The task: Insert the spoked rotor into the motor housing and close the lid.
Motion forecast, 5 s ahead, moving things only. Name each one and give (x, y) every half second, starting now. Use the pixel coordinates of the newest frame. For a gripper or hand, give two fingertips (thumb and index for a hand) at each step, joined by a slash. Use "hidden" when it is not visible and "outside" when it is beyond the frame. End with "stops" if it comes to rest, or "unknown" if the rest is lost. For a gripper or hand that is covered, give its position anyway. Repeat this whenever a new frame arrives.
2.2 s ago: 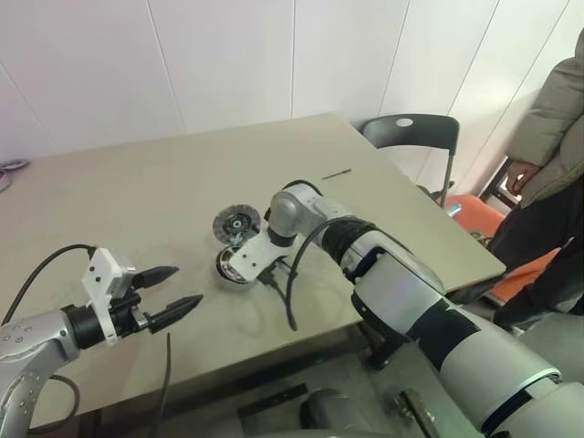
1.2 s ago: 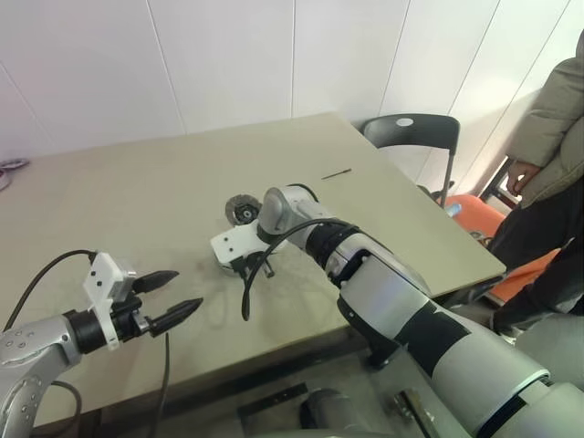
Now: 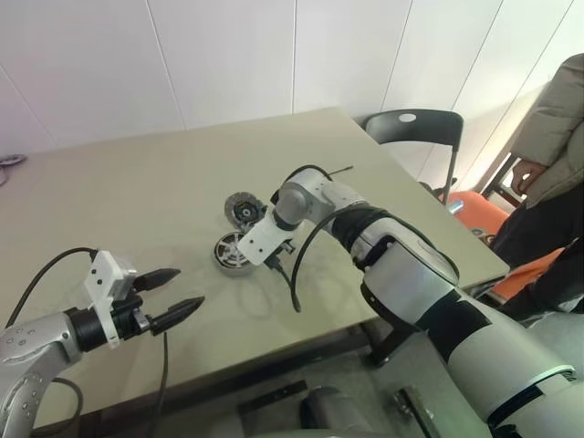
round grey motor lid: (245, 212) (246, 212) (247, 212) (246, 213) (242, 216) (249, 219) (258, 228) hidden hidden (251, 218) (251, 218)
right gripper: (239, 242)/(246, 249) (242, 244)/(249, 251) (240, 244)/(247, 251) (237, 246)/(245, 253) (237, 248)/(247, 257) (235, 251)/(245, 261) (231, 255)/(237, 263) (227, 245)/(234, 254) (229, 250)/(236, 259) (230, 252)/(239, 260) (233, 248)/(241, 255)

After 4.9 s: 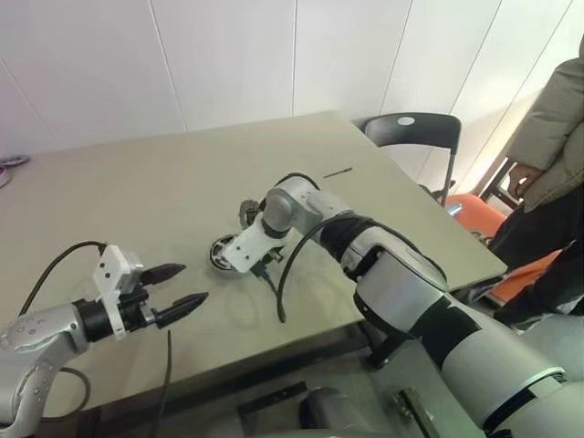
spoked rotor: (231, 252) (232, 252) (230, 250) (235, 255) (236, 258) (237, 260) (235, 261) (237, 262) stops
round motor housing: (231, 256) (232, 256) (230, 255) (235, 259) (236, 262) (237, 265) (235, 266) (237, 266) stops
round grey motor lid: (251, 218) (252, 218) (253, 220) (258, 229) hidden hidden hidden hidden hidden (270, 241) (271, 241)
left gripper: (186, 266)/(209, 293) (175, 266)/(197, 294) (176, 265)/(199, 292) (182, 260)/(204, 287) (185, 261)/(208, 288) (188, 262)/(210, 289) (188, 263)/(210, 289) (188, 264)/(210, 289) (188, 257)/(209, 284) (187, 253)/(209, 281) (187, 251)/(208, 278)
right gripper: (233, 248)/(240, 255) (235, 248)/(243, 255) (232, 248)/(240, 256) (231, 255)/(239, 263) (231, 258)/(239, 266) (230, 261)/(237, 269) (231, 261)/(239, 269) (236, 260)/(244, 268) (242, 239)/(249, 246) (253, 213)/(259, 219) (287, 203)/(291, 208)

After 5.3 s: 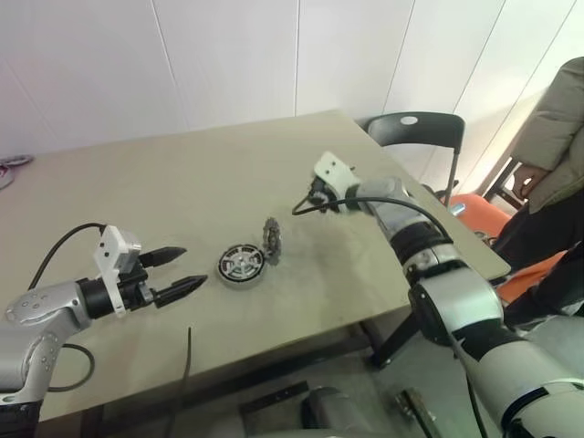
round grey motor lid: (272, 241) (272, 241) (273, 240) (274, 240) (255, 247) (245, 257) stops
left gripper: (187, 249)/(208, 276) (189, 247)/(211, 275) (192, 246)/(212, 273) (194, 245)/(214, 272) (194, 246)/(214, 273) (193, 248)/(214, 273) (193, 249)/(214, 274) (193, 251)/(214, 276) (192, 255)/(211, 281) (188, 259)/(207, 287) (187, 261)/(206, 289)
right gripper: (308, 197)/(310, 202) (293, 225)/(296, 231) (287, 233)/(287, 242) (280, 241)/(279, 253) (262, 247)/(261, 258) (247, 256)/(247, 266) (242, 259)/(242, 270) (237, 251)/(237, 265) (237, 243)/(237, 262) (242, 236)/(241, 262) (245, 231)/(241, 267)

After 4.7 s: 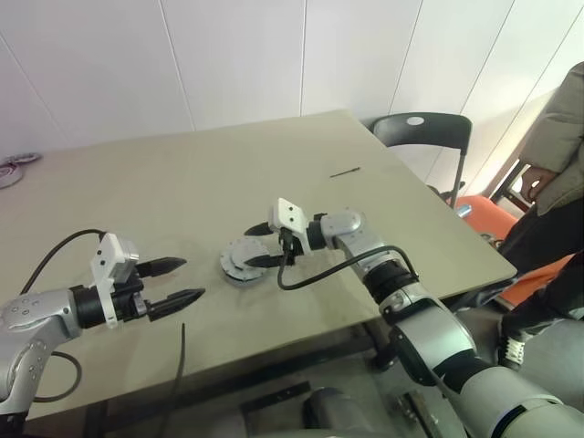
round grey motor lid: (245, 258) (244, 259) (244, 260) (244, 262) (244, 262) (242, 262) (243, 263) (242, 263) (242, 265) (241, 267) (240, 269)
left gripper: (187, 261)/(205, 289) (188, 260)/(206, 288) (188, 259)/(207, 287) (189, 258)/(208, 287) (188, 258)/(207, 287) (188, 261)/(207, 288) (188, 261)/(207, 288) (178, 262)/(195, 292) (171, 279)/(189, 311) (174, 294)/(192, 328) (175, 297)/(193, 331)
right gripper: (244, 234)/(243, 263) (245, 231)/(240, 268) (245, 233)/(236, 269) (246, 240)/(237, 274) (242, 243)/(234, 277) (240, 243)/(233, 272) (240, 243)/(233, 272) (240, 243)/(234, 273) (239, 245)/(234, 275) (237, 248)/(235, 278) (235, 251)/(234, 282)

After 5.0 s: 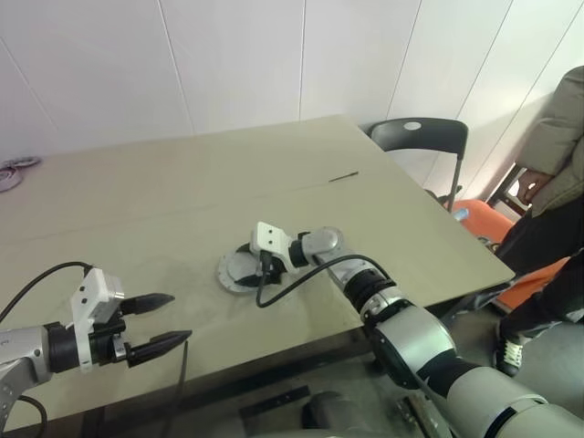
left gripper: (175, 297)/(193, 331) (175, 288)/(194, 321) (175, 276)/(195, 308) (182, 268)/(205, 295) (185, 269)/(203, 287) (195, 278)/(197, 281) (214, 271)/(216, 273) (233, 263)/(235, 265) (247, 258)/(248, 260) (248, 264)/(249, 266) (248, 265)/(250, 267)
human hand: (527, 198)/(524, 203) (537, 181)/(532, 186) (563, 171)/(559, 177) (566, 164)/(562, 170) (533, 170)/(528, 175) (506, 171)/(501, 176) (502, 171)/(496, 176) (497, 171)/(492, 177) stops

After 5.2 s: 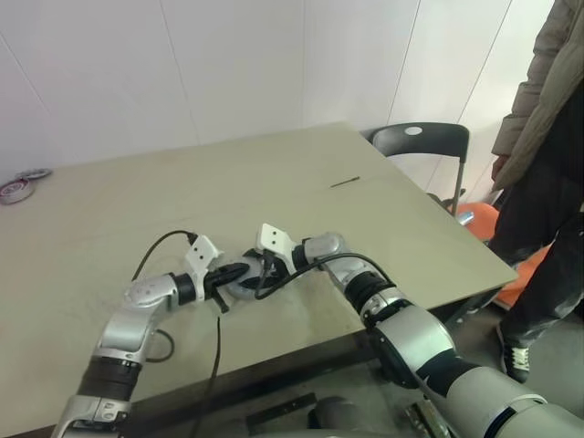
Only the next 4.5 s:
right gripper: (243, 255)/(239, 284) (242, 256)/(239, 284) (242, 256)/(240, 285) (241, 256)/(239, 285) (241, 256)/(239, 286) (241, 256)/(239, 287) (241, 256)/(239, 290) (246, 256)/(245, 289) (249, 255)/(248, 287) (254, 240)/(250, 269)
human hand: (497, 174)/(493, 180) (503, 173)/(499, 179) (504, 174)/(499, 179) (504, 175)/(499, 180) (504, 175)/(500, 181) (506, 175)/(501, 181) (508, 175)/(503, 181) (515, 176)/(511, 182) stops

